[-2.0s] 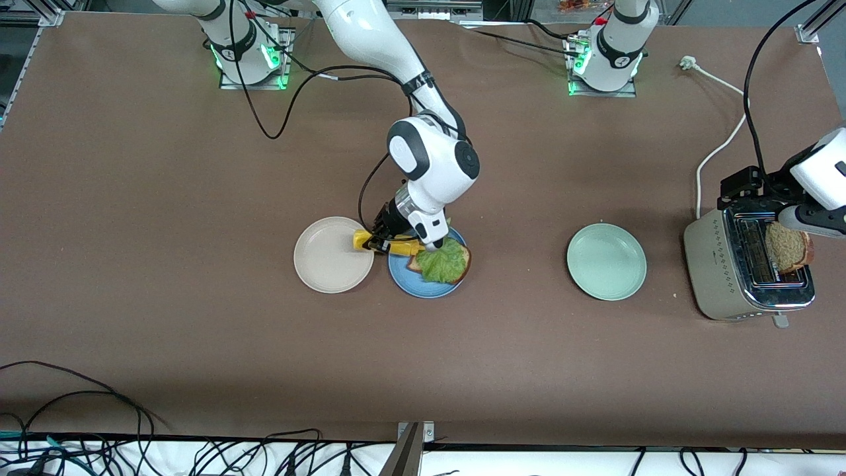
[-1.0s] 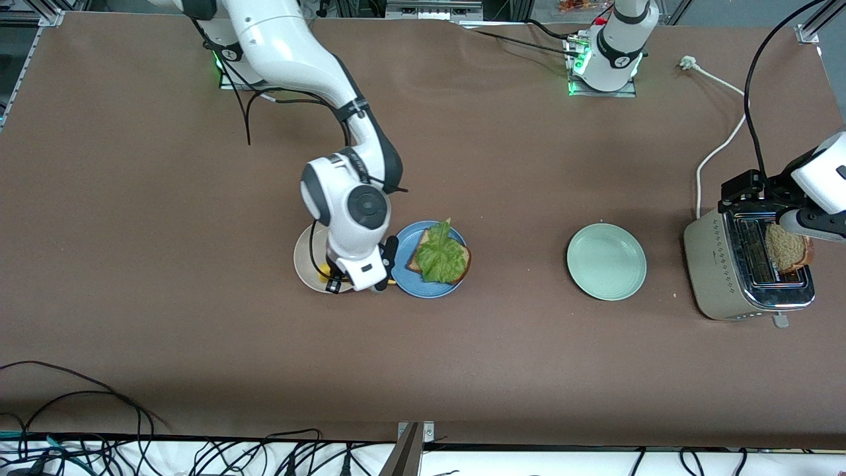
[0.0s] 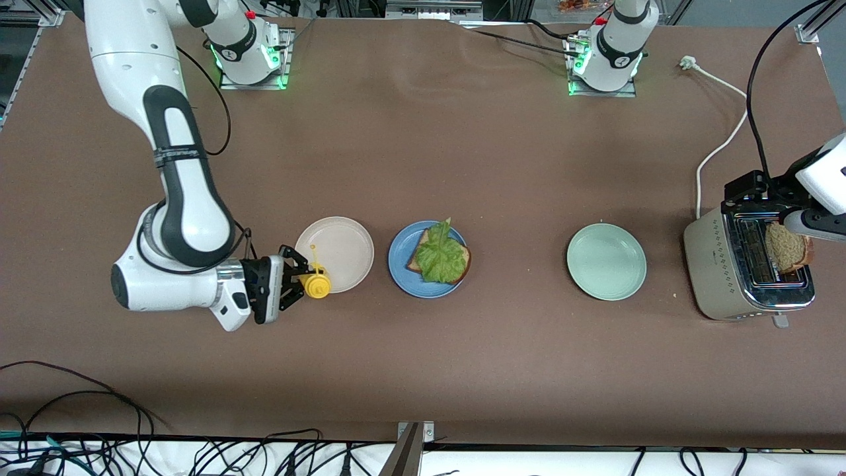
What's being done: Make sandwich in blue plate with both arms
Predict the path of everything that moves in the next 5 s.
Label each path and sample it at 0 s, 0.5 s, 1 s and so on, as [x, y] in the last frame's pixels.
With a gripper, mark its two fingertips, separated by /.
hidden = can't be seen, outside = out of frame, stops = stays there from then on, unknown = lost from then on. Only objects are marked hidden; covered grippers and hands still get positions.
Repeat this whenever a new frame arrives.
yellow mustard bottle: [317, 284] [274, 277] [246, 270] [250, 271] stops
robot's left gripper: [725, 208]/[778, 218] [726, 208]/[779, 218] [727, 208]/[780, 218] [728, 208]/[781, 218] [728, 208]/[782, 218] [729, 208]/[783, 218] [733, 209]/[786, 218] [735, 209]/[788, 218] [736, 209]/[789, 218] [739, 210]/[792, 218] [755, 212]/[807, 218]
robot's right gripper: [318, 280]/[319, 273] [283, 280]/[283, 273] [260, 273]/[259, 267] [265, 276]/[264, 270] [268, 284]/[267, 276] [259, 298]/[257, 267] [205, 296]/[203, 260] [146, 272]/[157, 231] [121, 208]/[159, 183] [91, 166]/[141, 153] [67, 158]/[119, 150]

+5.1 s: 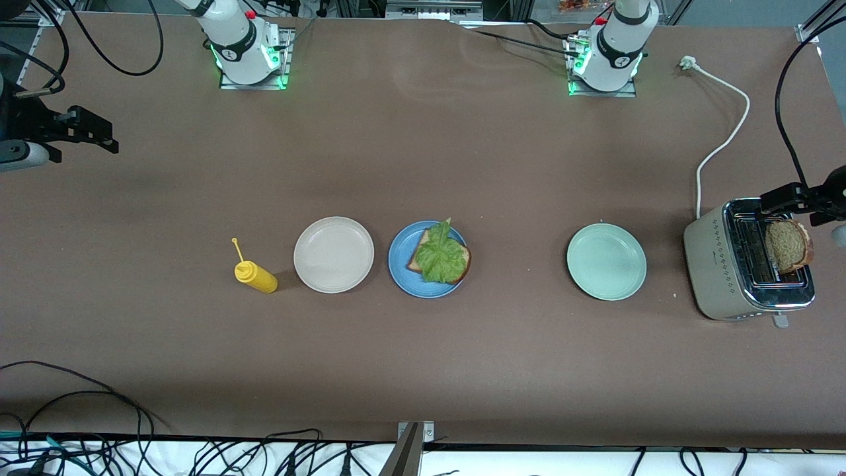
slice of toast: [788, 247] [788, 247] [788, 247] [788, 247] [790, 248] [798, 243] [770, 232] [672, 224] [550, 226] [466, 249] [436, 247]
robot's left gripper: [759, 215]/[810, 220] [803, 243]/outside [802, 251]/outside [780, 243]/[811, 244] [790, 241]/[796, 242] [814, 233]/[818, 234] [804, 215]/[809, 217] [693, 209]/[698, 211] [567, 218]/[569, 221] [476, 247]/[478, 248] [452, 244]/[453, 245]
robot's right gripper: [61, 157]/[114, 149] [51, 156]/[104, 149] [41, 148]/[98, 141] [70, 115]/[127, 101] [69, 98]/[128, 81] [76, 91]/[136, 76] [38, 96]/[99, 87] [39, 110]/[98, 102] [58, 121]/[114, 110] [48, 129]/[106, 120] [46, 131]/[101, 122]

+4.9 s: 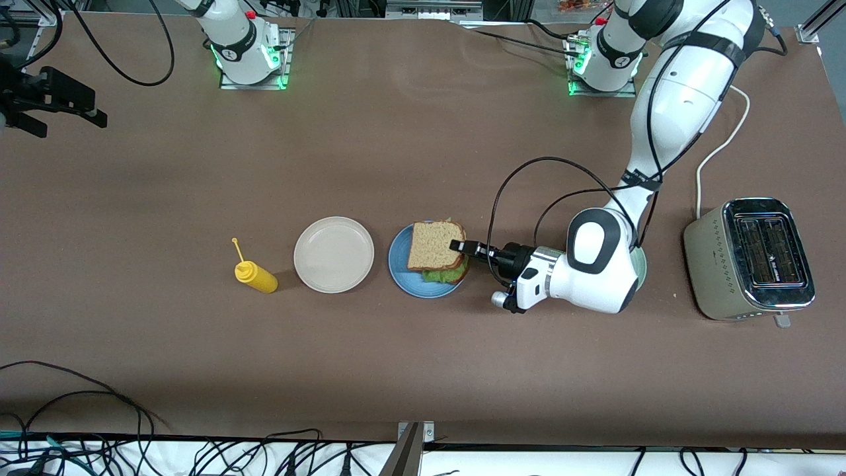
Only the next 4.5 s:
robot's left gripper: [452, 243]/[454, 244] [453, 248]/[460, 251] [474, 250]/[495, 263] [518, 263]/[549, 281] [591, 261]/[632, 279] [652, 207]/[700, 225] [659, 169]/[711, 186] [655, 141]/[708, 158] [654, 141]/[708, 155] [671, 145]/[725, 157]
robot's right gripper: [47, 131]/[103, 122] [45, 125]/[96, 113] [44, 128]/[95, 115] [27, 130]/[78, 117] [29, 131]/[80, 118] [29, 152]/[82, 141] [23, 172]/[85, 165] [23, 172]/[85, 166] [30, 173]/[91, 166] [33, 175]/[92, 169]

